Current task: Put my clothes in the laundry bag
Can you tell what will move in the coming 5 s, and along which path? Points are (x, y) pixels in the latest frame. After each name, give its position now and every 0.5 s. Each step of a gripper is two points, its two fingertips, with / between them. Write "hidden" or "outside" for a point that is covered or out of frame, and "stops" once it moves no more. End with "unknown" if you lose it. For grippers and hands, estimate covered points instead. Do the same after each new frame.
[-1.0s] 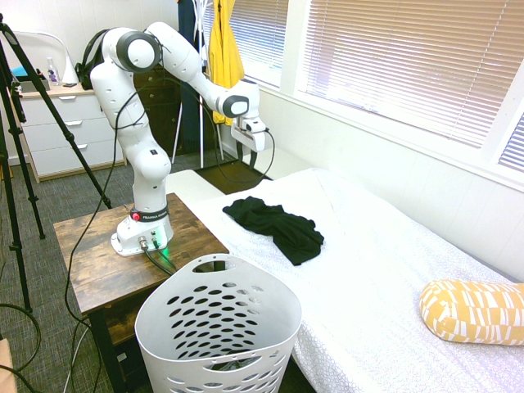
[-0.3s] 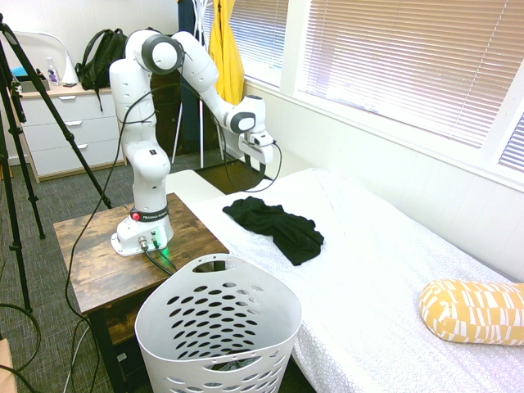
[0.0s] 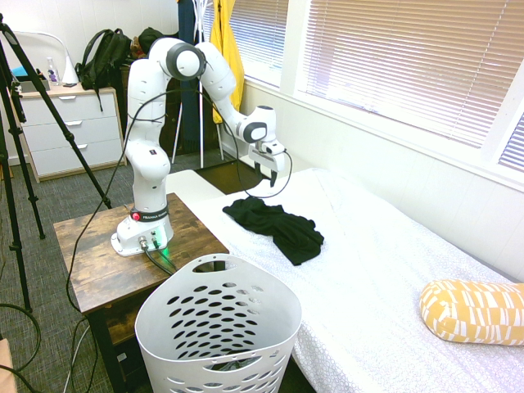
black garment: (277, 227) (277, 227) (277, 227) (277, 227) (277, 227) (277, 227) (277, 227) (277, 227) (277, 226) (278, 221) (279, 210)
gripper: (274, 187)/(262, 180) (293, 195)/(282, 189) (299, 205)/(292, 198) (295, 216)/(290, 210) (292, 225)/(287, 219) (291, 230)/(286, 224) (290, 228)/(287, 223) (289, 226)/(288, 224) (289, 222)/(288, 222) (288, 202)/(288, 202) (293, 178)/(293, 177)

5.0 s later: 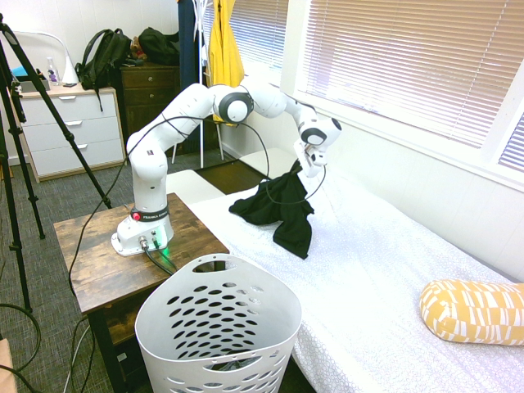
black garment: (279, 210) (284, 194) (280, 191) (262, 204) (239, 225) (203, 264) (204, 302) (217, 324) (228, 360) stops
gripper: (293, 178)/(293, 177) (298, 147)/(298, 146) (294, 132)/(294, 132) (283, 132)/(282, 132) (252, 135)/(251, 135) (213, 180)/(213, 179) (201, 226)/(200, 225) (215, 260)/(214, 260) (222, 265)/(217, 261) (273, 227)/(258, 220) (309, 180)/(292, 174)

